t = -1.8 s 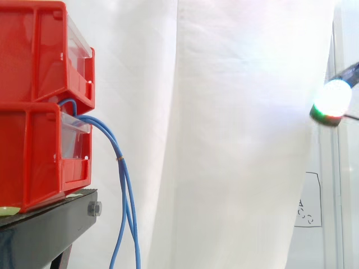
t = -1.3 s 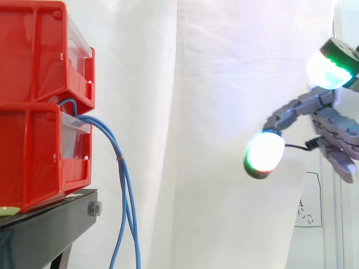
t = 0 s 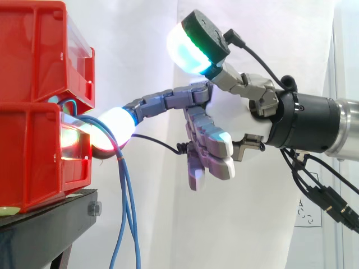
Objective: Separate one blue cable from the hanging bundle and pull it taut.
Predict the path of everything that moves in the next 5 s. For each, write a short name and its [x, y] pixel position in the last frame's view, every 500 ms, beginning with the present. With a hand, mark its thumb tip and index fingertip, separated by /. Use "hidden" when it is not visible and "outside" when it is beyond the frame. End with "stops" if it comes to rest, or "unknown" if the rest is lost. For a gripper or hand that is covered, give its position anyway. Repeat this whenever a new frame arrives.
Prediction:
blue cable bundle: [123, 168] [119, 167] [127, 166] [133, 167] [141, 166] [153, 164] [165, 163] [181, 150] [183, 145] [185, 146] [188, 149]
robot hand with glowing fingertips: [177, 43]/[103, 136] [182, 64]/[102, 162] [183, 57]/[99, 163] [187, 59]/[101, 166] [193, 68]/[109, 168] [197, 68]/[119, 162] [219, 61]/[126, 163] [228, 43]/[144, 144] [211, 52]/[152, 137] [202, 75]/[159, 143] [205, 104]/[165, 156]

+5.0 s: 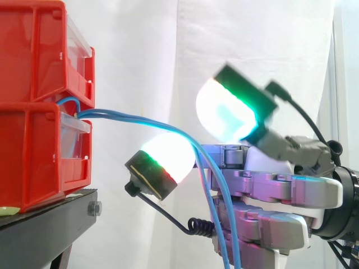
blue cable bundle: [188, 149] [185, 145] [186, 145] [186, 146] [186, 147] [194, 147] [209, 145] [223, 142] [239, 132] [253, 116] [260, 103]
robot hand with glowing fingertips: [205, 102]/[165, 156] [204, 130]/[166, 153] [195, 124]/[167, 153] [189, 119]/[167, 153] [189, 123]/[167, 158] [199, 126]/[179, 160] [218, 125]/[201, 159] [236, 125]/[223, 157] [254, 112]/[247, 141] [267, 93]/[267, 118] [271, 73]/[273, 99]

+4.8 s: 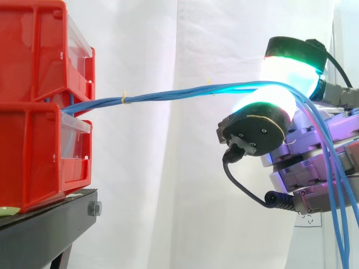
blue cable bundle: [260, 103] [260, 103] [260, 103] [259, 103] [259, 103] [257, 103] [257, 104] [257, 106] [255, 108] stops
robot hand with glowing fingertips: [270, 76]/[273, 99] [272, 67]/[273, 100] [279, 54]/[273, 100] [302, 70]/[273, 99] [315, 66]/[271, 99] [308, 69]/[271, 100] [302, 67]/[271, 101] [302, 57]/[272, 106] [306, 86]/[273, 108] [323, 69]/[274, 109] [291, 82]/[274, 111]

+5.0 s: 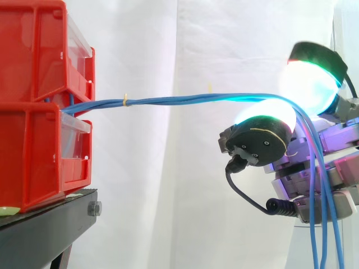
blue cable bundle: [255, 111] [256, 113] [253, 122] [251, 130] [250, 133] [253, 119] [255, 108] [255, 108] stops
robot hand with glowing fingertips: [291, 82]/[274, 111] [323, 77]/[275, 113] [310, 98]/[278, 128] [301, 111]/[281, 142] [309, 90]/[285, 149] [299, 57]/[282, 131] [295, 42]/[279, 116] [295, 46]/[279, 115] [296, 56]/[278, 115] stops

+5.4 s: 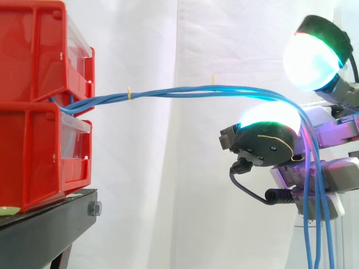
blue cable bundle: [252, 107] [247, 111] [241, 114] [234, 117] [227, 117] [224, 118] [225, 118] [223, 119] [214, 125] [195, 128] [189, 126]
robot hand with glowing fingertips: [294, 57]/[278, 114] [276, 73]/[276, 116] [258, 90]/[275, 118] [248, 91]/[275, 120] [261, 79]/[277, 121] [297, 95]/[276, 123] [290, 85]/[277, 123] [296, 109]/[277, 128] [293, 134]/[268, 150] [257, 164]/[235, 173] [238, 175]/[219, 177]

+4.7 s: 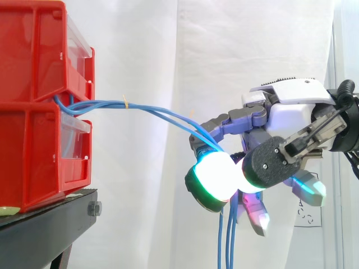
blue cable bundle: [187, 129] [192, 124] [201, 117] [198, 116] [199, 121] [205, 143] [213, 134] [211, 129] [230, 154] [231, 149] [238, 142]
robot hand with glowing fingertips: [242, 177]/[222, 183] [235, 172]/[217, 171] [232, 163]/[215, 153] [227, 157]/[211, 144] [231, 154]/[214, 139] [255, 184]/[236, 174] [266, 182]/[247, 176] [265, 170]/[246, 165] [309, 194]/[286, 197] [312, 188]/[290, 193] [312, 173]/[292, 180]

